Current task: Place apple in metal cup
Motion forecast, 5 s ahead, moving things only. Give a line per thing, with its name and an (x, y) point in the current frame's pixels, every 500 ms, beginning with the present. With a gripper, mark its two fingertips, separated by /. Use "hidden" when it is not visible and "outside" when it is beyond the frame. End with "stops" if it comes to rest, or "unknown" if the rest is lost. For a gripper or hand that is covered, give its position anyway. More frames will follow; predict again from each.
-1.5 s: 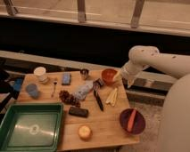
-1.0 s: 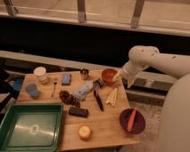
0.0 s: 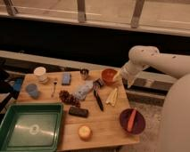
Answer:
yellow-orange apple: (85, 132) (85, 132) (85, 132) (85, 132) (85, 132) (85, 132) (85, 132) (85, 132) (85, 132) (87, 131) (91, 121)
robot's right gripper: (115, 79)/(131, 86) (115, 79)/(131, 86) (111, 80)/(127, 85) (102, 93)/(119, 95) (97, 101)/(114, 101) (94, 104)/(111, 103) (86, 115)/(103, 115) (78, 123)/(95, 122) (79, 128)/(95, 127) (84, 130)/(93, 130) (91, 121)/(92, 121)

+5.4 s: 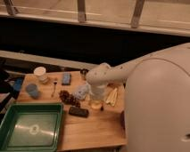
yellow-orange apple: (96, 104) (97, 96) (98, 92) (91, 78) (89, 71) (89, 66) (89, 63) (88, 62) (88, 62) (87, 63) (86, 64)
robot's right gripper: (97, 104)/(98, 104) (99, 94)/(100, 94) (99, 92)/(100, 93) (93, 77)/(94, 77) (87, 63)/(88, 63) (88, 63)/(89, 64) (92, 62)/(93, 63) (89, 61)/(90, 62) (88, 62)/(89, 62) (88, 62)/(89, 63) (87, 64)/(88, 64)

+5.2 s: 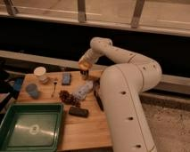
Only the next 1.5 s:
yellow-orange apple: (85, 64) (84, 65) (85, 68) (85, 70)
robot's right gripper: (85, 64)/(88, 65) (80, 62)/(92, 68) (80, 64)/(93, 70) (80, 63)/(94, 70)

